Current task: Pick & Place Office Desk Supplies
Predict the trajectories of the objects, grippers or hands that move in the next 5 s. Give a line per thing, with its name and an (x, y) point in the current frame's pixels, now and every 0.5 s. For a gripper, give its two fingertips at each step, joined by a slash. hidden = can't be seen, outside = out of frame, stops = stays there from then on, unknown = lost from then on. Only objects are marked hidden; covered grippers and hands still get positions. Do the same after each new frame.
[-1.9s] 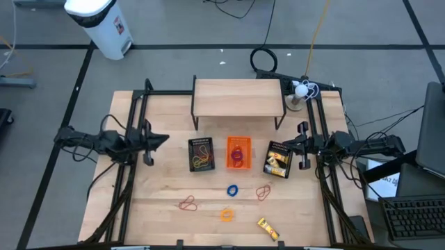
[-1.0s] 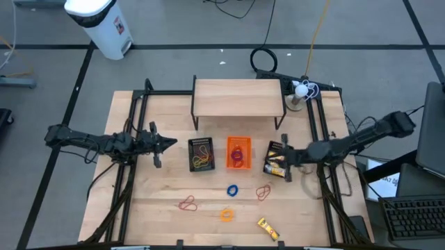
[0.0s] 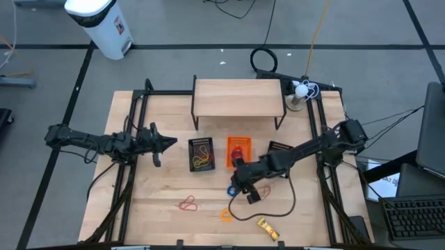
blue coiled ring: (232, 190) (232, 190) (232, 190) (232, 189) (231, 187) (224, 181) (248, 164) (275, 149) (279, 148) (273, 148) (258, 151)
robot's right gripper: (233, 191)/(231, 186) (234, 196)/(232, 191) (232, 189)/(230, 184) (229, 186)/(228, 182) (230, 183)/(229, 182) (219, 181)/(219, 181) (256, 146)/(256, 146) (276, 145)/(276, 145) (277, 146)/(277, 146) (272, 148)/(272, 148) (242, 152)/(242, 152)

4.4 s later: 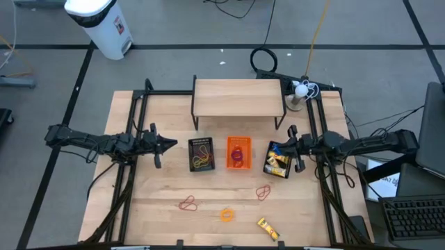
blue coiled ring: (275, 148) (261, 151) (247, 153) (236, 156) (235, 159) stops
robot's right gripper: (275, 147)/(275, 147) (247, 150)/(247, 149) (235, 155)/(235, 155) (236, 155)/(237, 148) (264, 144)/(264, 141) (278, 140)/(278, 139) stops

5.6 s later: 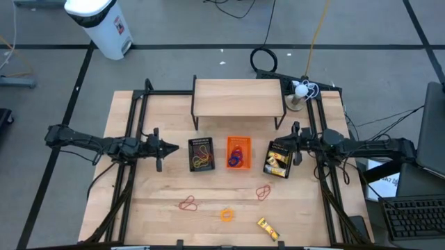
yellow snack bar: (268, 229) (268, 229) (268, 229) (268, 229) (268, 229) (268, 229) (267, 228) (265, 227) (267, 207) (271, 173) (275, 152)
robot's right gripper: (276, 139)/(276, 139) (266, 158)/(266, 158) (265, 200)/(265, 200) (266, 220)/(269, 211) (265, 232)/(269, 222) (267, 230)/(271, 220) (268, 228)/(272, 219) (262, 225)/(263, 221) (248, 216)/(248, 211) (263, 171)/(262, 166) (280, 145)/(279, 141)

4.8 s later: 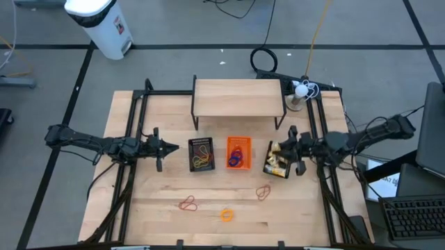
yellow snack bar: (274, 153) (278, 150) (281, 146) (281, 148) (277, 153) (275, 157) (277, 156) stops
robot's left gripper: (179, 147)/(179, 148) (179, 147)/(179, 148) (179, 147)/(179, 148) (179, 147)/(179, 148) (179, 147)/(179, 148) (179, 147)/(179, 148) (179, 146)/(179, 147) (178, 145)/(179, 146) (178, 138)/(178, 138) stops
robot's right gripper: (275, 149)/(275, 146) (282, 145)/(281, 142) (282, 143)/(282, 140) (269, 141)/(269, 138) (273, 150)/(275, 147) (274, 154)/(276, 151) (272, 147)/(277, 138) (279, 138)/(279, 136) (278, 151)/(278, 151) (281, 147)/(281, 147) (281, 148)/(281, 148)

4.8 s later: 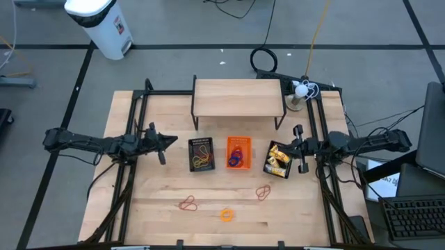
robot's left gripper: (177, 137)/(178, 138) (179, 142)/(179, 143) (179, 144)/(179, 144) (179, 145)/(179, 146) (184, 165)/(184, 165) (182, 195)/(182, 198) (184, 198)/(185, 205) (177, 193)/(178, 200) (180, 196)/(181, 200) (182, 197)/(182, 198) (189, 190)/(189, 190)

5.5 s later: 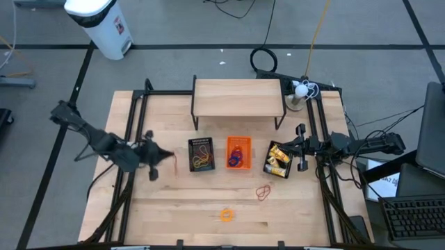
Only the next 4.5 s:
red rubber band: (175, 162) (173, 156) (172, 150) (171, 145) (175, 144) (178, 144) (185, 147) (193, 151) (201, 155) (203, 157)
robot's left gripper: (174, 154)/(174, 154) (172, 146)/(172, 146) (170, 143)/(170, 143) (171, 144)/(171, 144) (171, 144)/(171, 144) (175, 143)/(175, 143) (198, 149)/(198, 149) (199, 149)/(199, 149) (199, 152)/(199, 153) (197, 146)/(199, 154)

